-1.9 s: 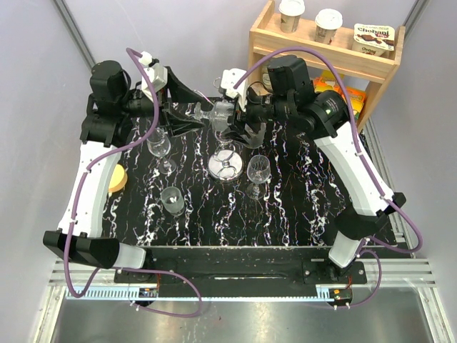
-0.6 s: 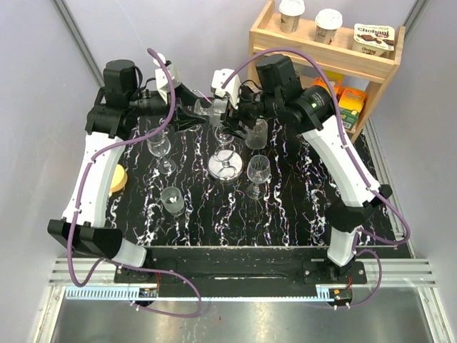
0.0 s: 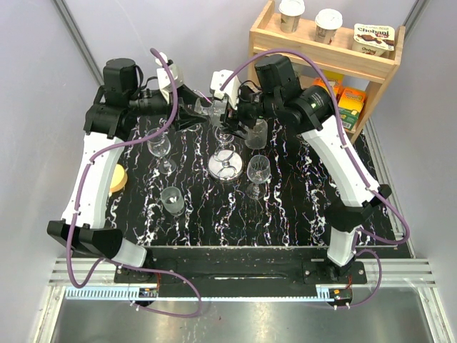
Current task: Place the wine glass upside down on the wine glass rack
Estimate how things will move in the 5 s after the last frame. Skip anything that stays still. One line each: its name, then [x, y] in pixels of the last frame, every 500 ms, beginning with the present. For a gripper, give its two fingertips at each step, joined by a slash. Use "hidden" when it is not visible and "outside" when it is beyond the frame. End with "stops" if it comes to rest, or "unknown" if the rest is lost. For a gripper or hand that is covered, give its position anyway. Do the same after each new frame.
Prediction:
textured glass goblet: [216, 113] [215, 112] [214, 111] [227, 115] [243, 119] [245, 131] [242, 132] [238, 136] [235, 137] [233, 139] [236, 137]
robot's left gripper: [205, 102]/[209, 118] [205, 98]/[209, 114] [205, 98]/[209, 114] [199, 91]/[207, 121] [196, 94]/[205, 122] [192, 93]/[203, 121] [192, 94]/[204, 122] [193, 96]/[204, 123] [194, 99]/[206, 125] [194, 101]/[206, 126] [194, 103]/[206, 128]
robot's right gripper: [222, 130]/[227, 106] [221, 131]/[226, 108] [220, 132]/[226, 110] [229, 136]/[238, 116] [246, 139]/[258, 119] [245, 154]/[258, 137] [238, 150]/[251, 134] [234, 153]/[246, 137] [226, 157]/[238, 142] [226, 155]/[239, 141] [229, 153]/[242, 139]

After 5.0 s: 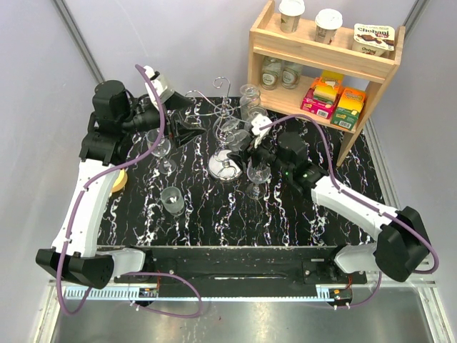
textured glass goblet: [236, 136] [238, 140] [235, 141] [231, 141] [230, 141] [229, 140] [228, 139] [228, 139] [228, 140] [229, 142] [229, 145]
robot's left gripper: [194, 103]/[206, 128] [195, 107]/[206, 132] [193, 110]/[205, 133] [190, 111]/[204, 132] [195, 89]/[211, 110] [216, 91]/[230, 106] [220, 94]/[227, 101] [225, 96]/[225, 96] stops
robot's right gripper: [229, 153]/[242, 139] [227, 155]/[238, 140] [222, 157]/[233, 141] [220, 157]/[231, 142] [221, 156]/[232, 142] [221, 156]/[232, 142] [218, 155]/[229, 141] [218, 155]/[229, 141] [215, 156]/[224, 142] [214, 160]/[222, 145] [218, 160]/[226, 145]

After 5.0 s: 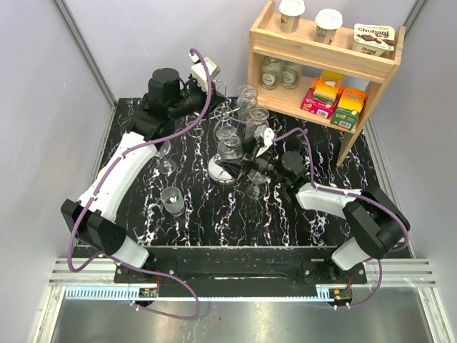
robot's left gripper: [224, 98]/[224, 98] [221, 106]/[221, 106] [221, 109]/[221, 109] stops
robot's right gripper: [218, 159]/[227, 145] [221, 161]/[230, 146] [219, 161]/[228, 147] [221, 164]/[228, 149] [221, 164]/[229, 150] [223, 165]/[230, 151] [220, 165]/[227, 151] [219, 164]/[225, 150] [218, 167]/[223, 151] [218, 167]/[223, 151] [221, 170]/[226, 153]

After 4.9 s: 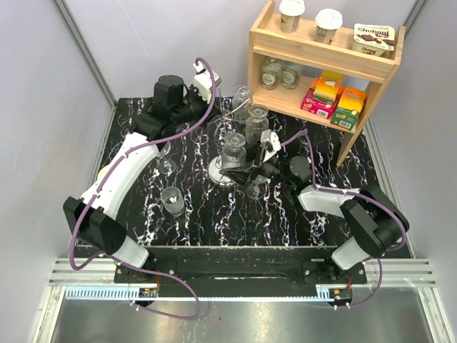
robot's left gripper: [220, 111]/[220, 111] [220, 111]/[220, 111] [219, 111]/[219, 111] [217, 110]/[217, 110] [211, 102]/[219, 112] [218, 98]/[224, 119] [221, 97]/[226, 119] [225, 95]/[228, 115] [228, 104]/[230, 116] stops
robot's right gripper: [221, 169]/[226, 153] [223, 168]/[229, 152] [226, 168]/[232, 151] [227, 170]/[237, 147] [232, 180]/[241, 157] [234, 182]/[241, 159] [234, 176]/[242, 152] [249, 173]/[259, 147] [254, 174]/[264, 147] stops

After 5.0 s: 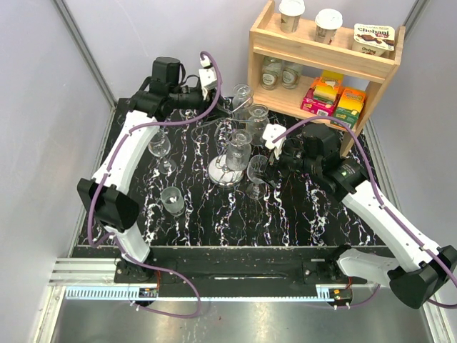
textured glass goblet: [239, 150] [239, 151] [240, 151] [240, 152] [239, 151] [239, 150] [238, 150] [247, 146] [257, 140] stops
chrome wine glass rack: [223, 135] [223, 135] [223, 135] [223, 135] [223, 135] [223, 135] [223, 135] [223, 136] [223, 139] [221, 143] [220, 145]
textured glass goblet: [242, 104] [242, 104] [242, 104] [242, 104] [242, 104] hidden hidden hidden [222, 102] [213, 105] [211, 107]
robot's left gripper: [227, 105]/[229, 113] [226, 105]/[230, 113] [222, 104]/[232, 117] [213, 94]/[230, 113] [161, 78]/[189, 95] [150, 86]/[178, 100] [149, 86]/[177, 100] [149, 86]/[177, 100] [149, 87]/[177, 102] [151, 87]/[178, 103] [154, 90]/[180, 106]
robot's right gripper: [254, 173]/[265, 147] [254, 173]/[265, 147] [254, 172]/[265, 146] [261, 149]/[274, 123] [233, 114]/[247, 95] [214, 107]/[227, 93] [215, 112]/[224, 103] [218, 113]/[222, 109] [218, 114]/[220, 112] [216, 121]/[217, 119] [217, 122]/[217, 120]

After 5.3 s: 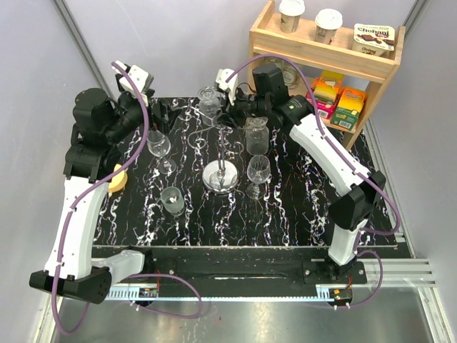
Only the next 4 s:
textured glass goblet: [173, 201] [173, 201] [173, 201] hidden [174, 202] [168, 196] [162, 190] [168, 171] [193, 131]
robot's left gripper: [155, 91]/[181, 108] [142, 115]/[167, 127] [156, 166]/[168, 188] [170, 192]/[175, 214] [173, 197]/[177, 212] [176, 206]/[178, 213] [173, 207]/[173, 209] [168, 185]/[169, 189] [201, 126]/[202, 129]
robot's right gripper: [215, 121]/[217, 115] [216, 123]/[226, 100] [227, 106]/[243, 80] [248, 126]/[266, 101] [250, 136]/[268, 113] [252, 139]/[270, 115] [254, 141]/[271, 118] [245, 148]/[256, 121] [232, 148]/[233, 119]

